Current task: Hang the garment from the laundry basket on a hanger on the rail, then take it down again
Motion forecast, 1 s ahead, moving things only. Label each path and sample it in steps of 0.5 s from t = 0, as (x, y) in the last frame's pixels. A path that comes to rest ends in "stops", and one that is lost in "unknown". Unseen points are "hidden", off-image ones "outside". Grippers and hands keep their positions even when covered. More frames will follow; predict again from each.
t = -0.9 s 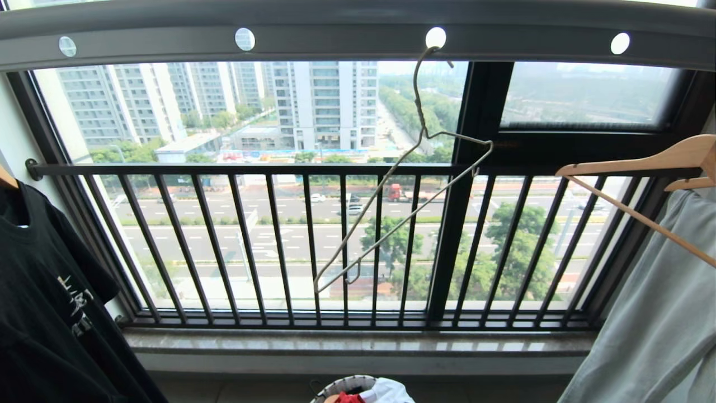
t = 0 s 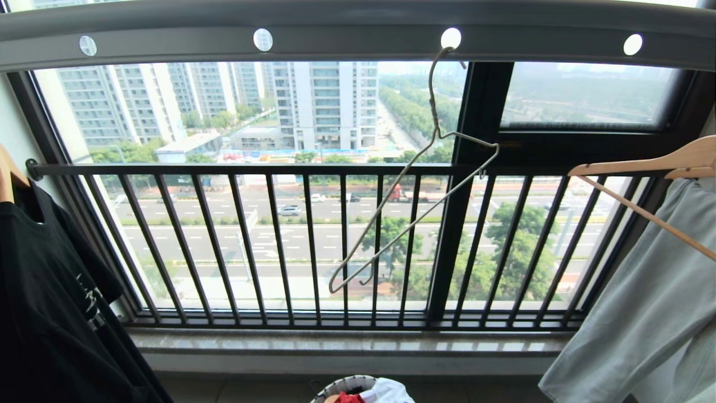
metal wire hanger: (416, 185) (387, 177) (410, 184)

